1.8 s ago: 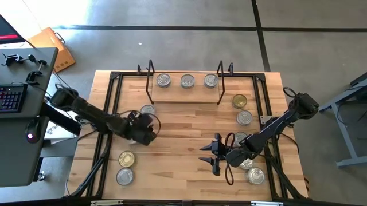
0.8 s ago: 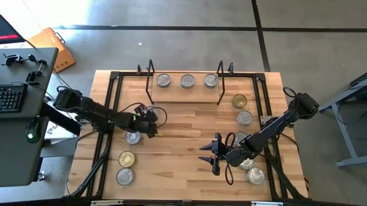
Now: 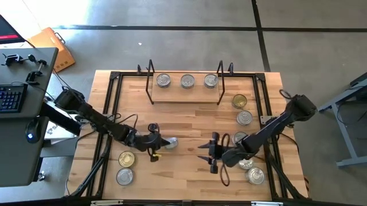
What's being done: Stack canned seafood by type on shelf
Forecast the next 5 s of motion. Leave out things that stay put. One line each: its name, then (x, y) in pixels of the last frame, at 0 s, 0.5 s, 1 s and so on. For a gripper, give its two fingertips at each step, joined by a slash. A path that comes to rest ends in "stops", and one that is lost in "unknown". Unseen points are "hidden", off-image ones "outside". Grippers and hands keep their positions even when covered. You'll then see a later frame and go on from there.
silver seafood can: (170, 143) (170, 149) (169, 150) (172, 149) (177, 146) (183, 143) (185, 144) (186, 148) (187, 149) (190, 150) (196, 149)
robot's left gripper: (170, 143)/(170, 143) (171, 142)/(171, 142) (163, 154)/(163, 155) (169, 151)/(167, 157) (177, 153)/(177, 153) (185, 149)/(185, 149) (188, 149)/(188, 149) (186, 147)/(185, 155) (187, 146)/(187, 153) (187, 148)/(186, 153) (192, 144)/(191, 149)
robot's right gripper: (198, 155)/(199, 148) (185, 151)/(185, 141) (178, 158)/(175, 148) (185, 165)/(183, 154) (188, 161)/(186, 150) (189, 153)/(186, 144) (187, 148)/(187, 144) (187, 152)/(187, 148) (186, 152)/(186, 147) (192, 153)/(193, 146) (197, 153)/(198, 146)

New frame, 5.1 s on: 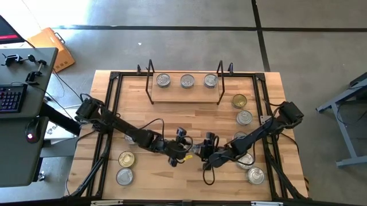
silver seafood can: (197, 149) (192, 134) (188, 117) (188, 97) (187, 90) (186, 92) stops
silver can with blue label: (133, 137) (133, 137) (133, 137) (133, 137) (133, 137) (133, 137) (133, 137) (133, 136) (133, 135) (154, 137) (161, 139)
robot's left gripper: (192, 145)/(191, 150) (188, 148)/(186, 153) (189, 105)/(189, 109) (188, 91)/(188, 95) (189, 94)/(189, 101) (193, 96)/(194, 105) (175, 135)/(176, 141) (143, 146)/(145, 150) (135, 139)/(137, 141) (167, 144)/(167, 146) (164, 145)/(163, 149)
robot's right gripper: (196, 153)/(197, 147) (198, 150)/(201, 140) (199, 149)/(202, 140) (199, 149)/(202, 140) (199, 149)/(202, 140) (199, 149)/(202, 140) (198, 150)/(201, 141) (203, 142)/(208, 134) stops

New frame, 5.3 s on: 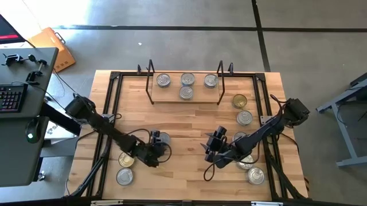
silver can with blue label: (163, 140) (172, 141) (181, 142) (185, 141) (196, 126) (203, 97) (205, 94) stops
robot's left gripper: (165, 145)/(165, 149) (178, 151)/(178, 151) (183, 147)/(183, 147) (184, 147)/(184, 147) (178, 141)/(178, 141) stops
robot's right gripper: (201, 143)/(205, 134) (196, 159)/(195, 149) (190, 150)/(187, 142) (185, 147)/(184, 142) (200, 124)/(202, 120) (205, 101)/(206, 97) (207, 102)/(209, 94) (201, 97)/(205, 91) (203, 80)/(203, 80) (205, 82)/(205, 82) (202, 78)/(202, 78)

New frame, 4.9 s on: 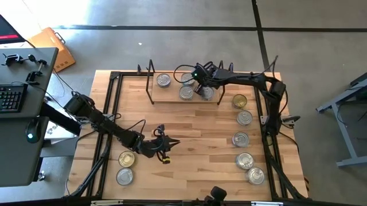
silver seafood can: (255, 176) (255, 176) (255, 176) (255, 176) (255, 176) (255, 176) (255, 176) (233, 177) (214, 167) (200, 150) (190, 140)
robot's left gripper: (180, 142)/(180, 142) (178, 144)/(178, 144) (179, 138)/(179, 138) (172, 150)/(172, 151) (144, 152)/(144, 152) (177, 149)/(177, 150) (187, 148)/(187, 148) (189, 150)/(189, 150) (189, 153)/(189, 153) (188, 150)/(188, 150) (186, 144)/(185, 149)
robot's right gripper: (202, 80)/(202, 80) (198, 101)/(198, 101) (195, 142)/(195, 142) (193, 145)/(193, 145) (193, 145)/(193, 145) (218, 136)/(218, 136) (251, 171)/(251, 171) (241, 185)/(241, 185) (203, 161)/(203, 161) (195, 147)/(195, 147) (204, 157)/(204, 157)

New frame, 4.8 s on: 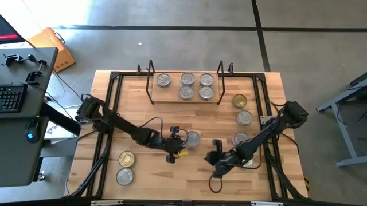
silver seafood can: (192, 139) (188, 140) (185, 142) (182, 144) (179, 147) (178, 148) (177, 139) (172, 121) (167, 102) (165, 94) (164, 93)
robot's left gripper: (186, 143)/(185, 147) (187, 146)/(186, 151) (188, 148)/(187, 153) (184, 154)/(183, 159) (182, 155)/(181, 160) (181, 155)/(181, 155) (177, 150)/(177, 150) (174, 117)/(174, 117) (171, 102)/(171, 102) (163, 97)/(164, 100) (168, 84)/(170, 88)
robot's right gripper: (204, 158)/(204, 158) (201, 153)/(201, 153) (197, 145)/(197, 145) (198, 141)/(198, 141) (197, 142)/(197, 142) stops

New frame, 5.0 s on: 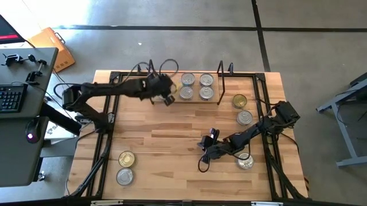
robot's left gripper: (168, 84)/(170, 88) (166, 77)/(167, 78) (169, 76)/(169, 77) (170, 75)/(170, 75) (170, 75)/(171, 76) (171, 76)/(171, 76) (175, 86)/(176, 86) (188, 138)/(188, 139) (191, 131)/(191, 132) (184, 113)/(184, 114) (179, 112)/(179, 112)
robot's right gripper: (197, 144)/(197, 144) (197, 143)/(197, 143) (197, 143)/(197, 143) (197, 144)/(197, 144) (197, 144)/(197, 144) (197, 144)/(197, 144) (197, 144)/(197, 144) (203, 140)/(203, 140) (209, 129)/(209, 129) (194, 116)/(195, 114) (183, 117)/(184, 113)

